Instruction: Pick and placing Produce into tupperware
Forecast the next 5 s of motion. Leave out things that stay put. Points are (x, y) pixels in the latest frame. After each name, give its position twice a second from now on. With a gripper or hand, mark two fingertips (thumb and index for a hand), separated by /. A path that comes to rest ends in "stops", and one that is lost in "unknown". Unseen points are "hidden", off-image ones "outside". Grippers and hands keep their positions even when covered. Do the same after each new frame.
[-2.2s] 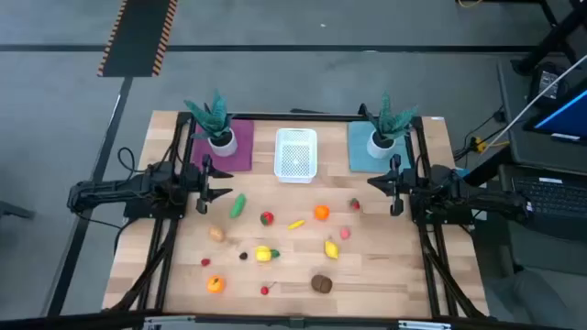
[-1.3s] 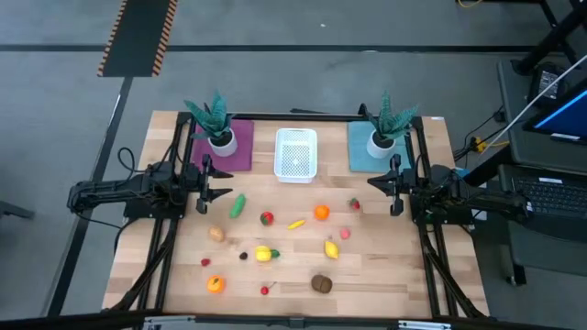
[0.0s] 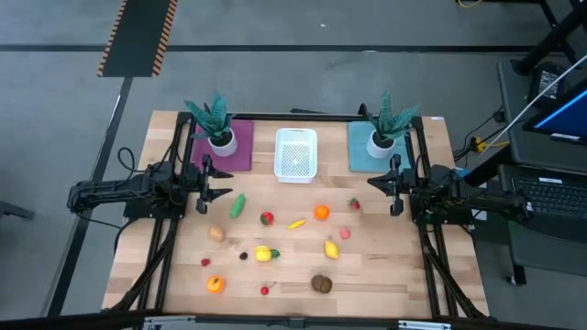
robot's left gripper: (234, 177)/(233, 190) (234, 177)/(233, 190) (234, 177)/(233, 190) (234, 177)/(233, 190) (234, 177)/(233, 190) (233, 175)/(233, 187) (233, 175)/(233, 187) (233, 170)/(234, 182) (232, 168)/(234, 179) (230, 163)/(231, 175) (247, 174)/(248, 186)
robot's right gripper: (368, 181)/(368, 181) (368, 181)/(368, 181) (368, 181)/(368, 181) (368, 181)/(368, 181) (368, 181)/(368, 181) (368, 181)/(368, 181) (368, 180)/(368, 179) (368, 184)/(369, 169) (370, 183)/(372, 165) (371, 181)/(372, 162) (365, 188)/(366, 170)

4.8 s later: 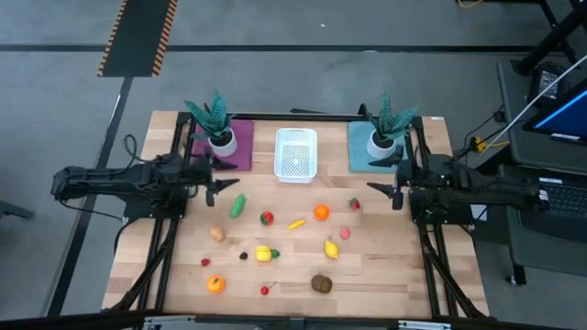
robot's left gripper: (240, 169)/(241, 181) (253, 181)/(254, 193) stops
robot's right gripper: (367, 185)/(368, 166) (362, 196)/(362, 180) (358, 199)/(360, 186) (356, 197)/(359, 184) (362, 200)/(366, 186) (358, 209)/(365, 196) (357, 208)/(364, 195) (356, 209)/(363, 196) (356, 211)/(362, 199) (355, 211)/(361, 199) (351, 210)/(357, 198)

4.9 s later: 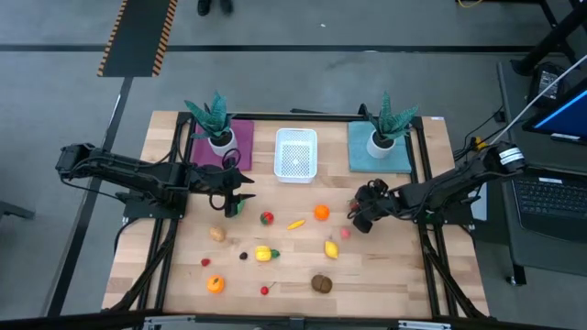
small red strawberry: (354, 204) (354, 204) (353, 204) (351, 204) (345, 198) (352, 182) (354, 184) (355, 183) (351, 168) (333, 153) (312, 143)
human hand: outside outside (88, 21)/(94, 36) (52, 98)/(64, 112) outside outside outside outside outside outside outside
robot's left gripper: (255, 183)/(256, 195) (255, 183)/(256, 195) (255, 183)/(256, 195) (255, 183)/(256, 195) (256, 179)/(256, 192) (243, 174)/(244, 187) (240, 175)/(241, 188) (240, 171)/(241, 184) (238, 163)/(241, 175) (241, 158)/(244, 170) (246, 157)/(248, 169)
robot's right gripper: (352, 209)/(358, 198) (350, 209)/(356, 198) (351, 207)/(354, 201) (347, 206)/(351, 200) (339, 203)/(342, 196) (348, 186)/(350, 179) (349, 189)/(350, 182) (350, 181)/(351, 175) (347, 170)/(350, 164) (326, 156)/(329, 150) (304, 145)/(307, 139)

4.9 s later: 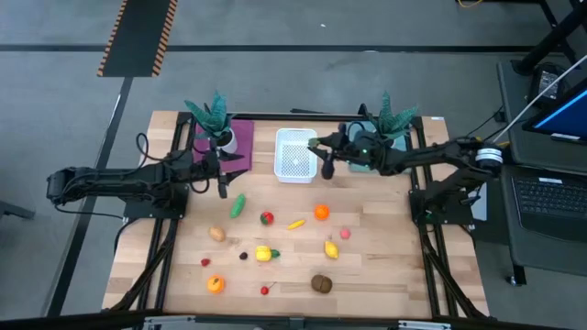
small red strawberry: (314, 143) (307, 145) (304, 146) (304, 141) (305, 138) (299, 144) stops
robot's left gripper: (245, 157)/(248, 169) (246, 159)/(249, 171) (246, 159)/(248, 171) (246, 159)/(248, 171) (246, 159)/(248, 171) (246, 160)/(248, 172) (246, 160)/(248, 172) (246, 160)/(249, 172) (246, 160)/(249, 172) (246, 160)/(249, 172) (248, 177)/(247, 190)
robot's right gripper: (308, 146)/(310, 140) (300, 147)/(302, 141) (301, 152)/(303, 146) (298, 147)/(299, 142) (301, 142)/(304, 137) (298, 141)/(303, 133) (301, 144)/(303, 134) (327, 160)/(329, 148) (352, 168)/(354, 155) (355, 178)/(355, 165) (355, 178)/(355, 165)

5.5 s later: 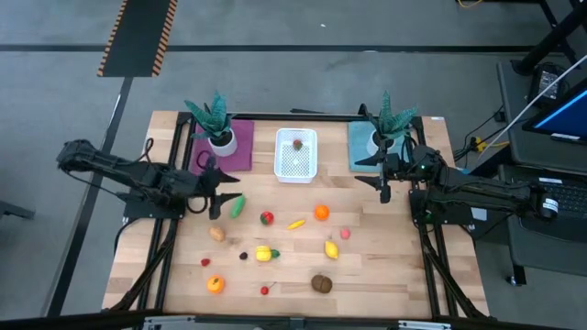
robot's left gripper: (240, 182)/(242, 194) (241, 196)/(245, 208) (235, 205)/(243, 214) (234, 206)/(242, 215) (233, 203)/(242, 211) (233, 203)/(242, 211) (232, 205)/(241, 212) (234, 206)/(242, 213) (235, 207)/(241, 212) (235, 207)/(240, 212) (240, 199)/(245, 205)

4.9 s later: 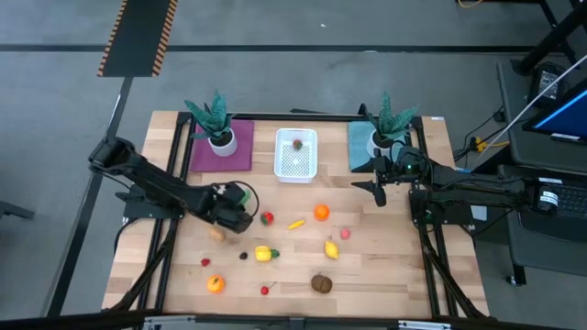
green bitter gourd: (242, 200) (246, 192) (255, 202) (265, 210) (269, 204) (270, 192) (270, 173) (272, 157) (283, 146) (292, 142) (292, 147)
robot's left gripper: (239, 201)/(244, 206) (245, 194)/(249, 200) (256, 204)/(258, 210) (266, 211)/(265, 218) (271, 205)/(270, 212) (273, 189)/(273, 196) (272, 168)/(273, 174) (270, 159)/(271, 165) (284, 144)/(286, 150) (293, 144)/(295, 150) (288, 147)/(290, 153)
robot's right gripper: (352, 183)/(352, 172) (352, 183)/(352, 172) (352, 186)/(350, 174) (355, 195)/(351, 183) (356, 200)/(351, 187) (352, 190)/(349, 177) (349, 176)/(350, 164) stops

